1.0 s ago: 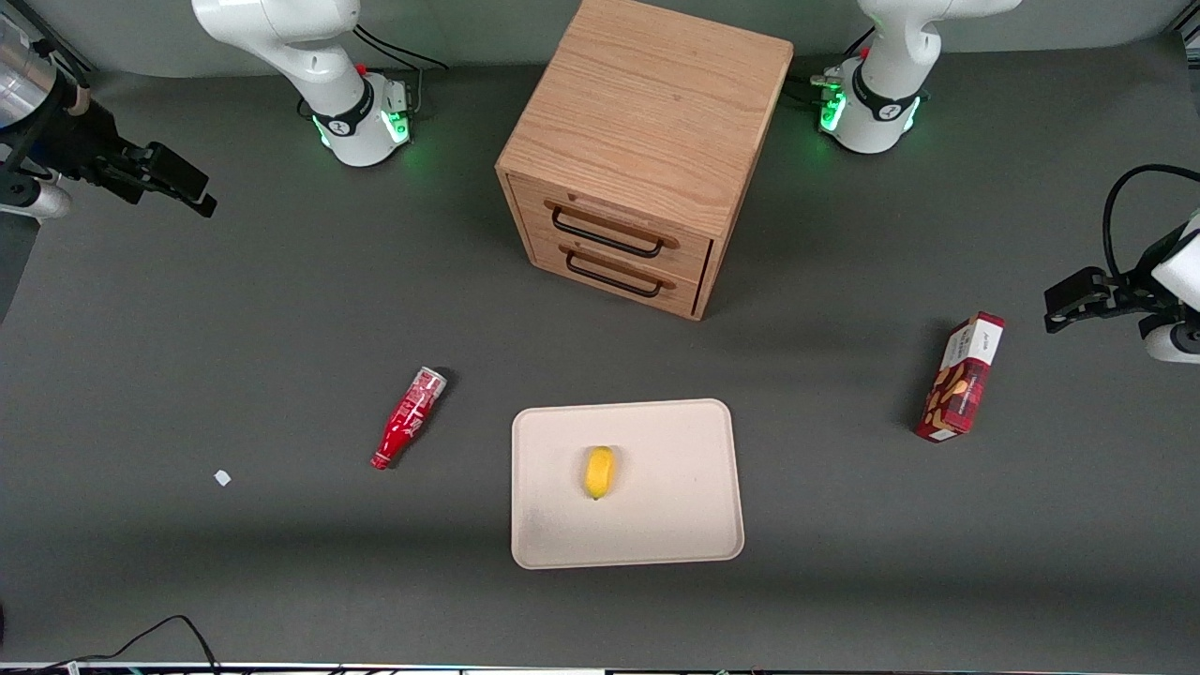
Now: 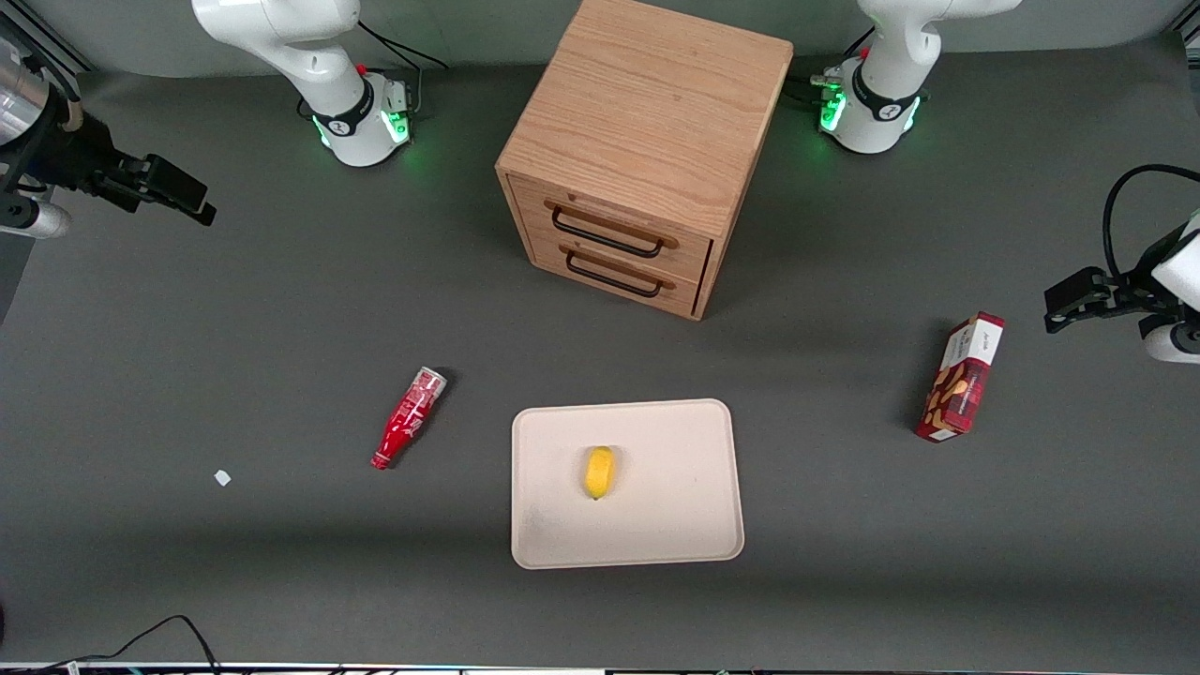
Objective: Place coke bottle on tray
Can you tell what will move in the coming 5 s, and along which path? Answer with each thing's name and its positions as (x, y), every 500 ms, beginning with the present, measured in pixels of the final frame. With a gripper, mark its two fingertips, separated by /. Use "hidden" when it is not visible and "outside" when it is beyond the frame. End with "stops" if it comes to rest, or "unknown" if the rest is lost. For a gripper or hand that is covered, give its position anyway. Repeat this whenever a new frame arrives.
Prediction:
red coke bottle: (409, 416) (409, 416) (409, 416) (409, 416) (405, 414) (403, 421) (454, 461) (516, 484) (539, 487) (555, 486) (561, 489)
gripper: (142, 209)/(210, 221) (252, 318)/(311, 339) (354, 390)/(396, 417) (388, 394)/(425, 421) (402, 398)/(423, 413) (399, 404)/(427, 415) (444, 444)/(476, 450) (514, 471)/(542, 477) (525, 467)/(551, 475) (507, 472)/(554, 483) (342, 402)/(405, 417)

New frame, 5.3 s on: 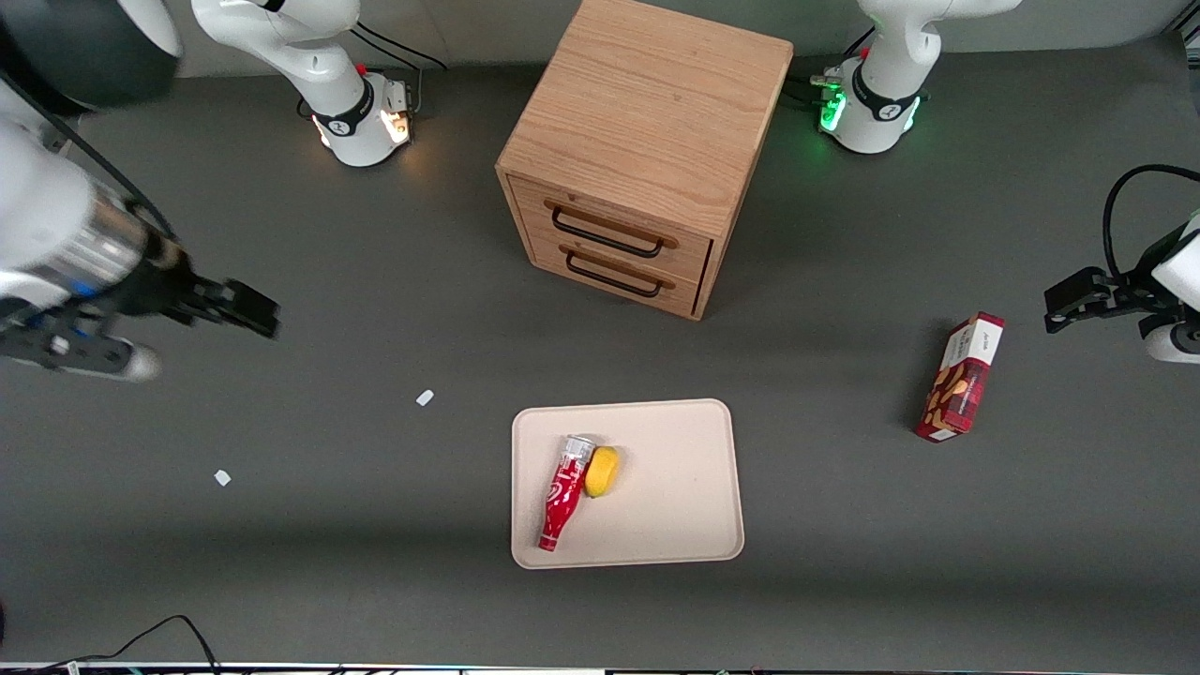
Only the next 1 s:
gripper: (197, 318)/(271, 330) (146, 238)/(214, 249) (154, 217)/(221, 229)

